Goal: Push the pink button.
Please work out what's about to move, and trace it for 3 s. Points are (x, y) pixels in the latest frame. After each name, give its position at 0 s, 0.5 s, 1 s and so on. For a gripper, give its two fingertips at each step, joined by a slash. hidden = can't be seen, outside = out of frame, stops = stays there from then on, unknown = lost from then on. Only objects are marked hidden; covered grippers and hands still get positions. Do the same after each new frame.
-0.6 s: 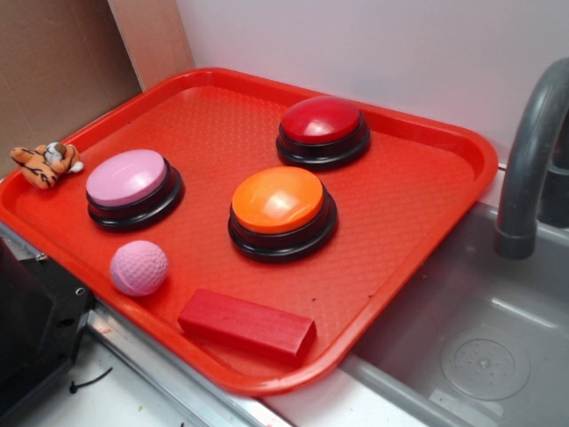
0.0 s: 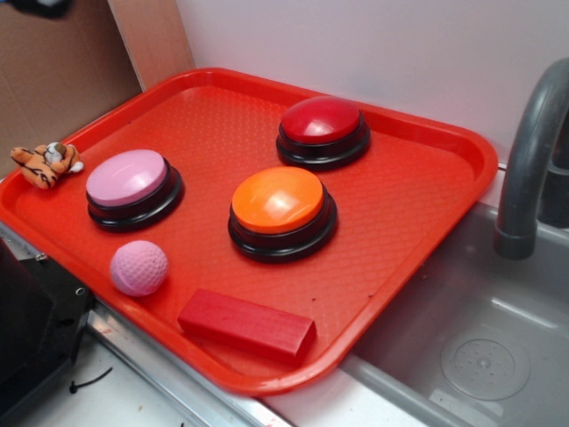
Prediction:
robot's right gripper: (16, 14)/(65, 21) (84, 73)/(151, 73) (90, 148)/(151, 147) (108, 159)/(168, 160) (101, 136)/(161, 137) (83, 100)/(145, 100) (54, 74)/(117, 71)

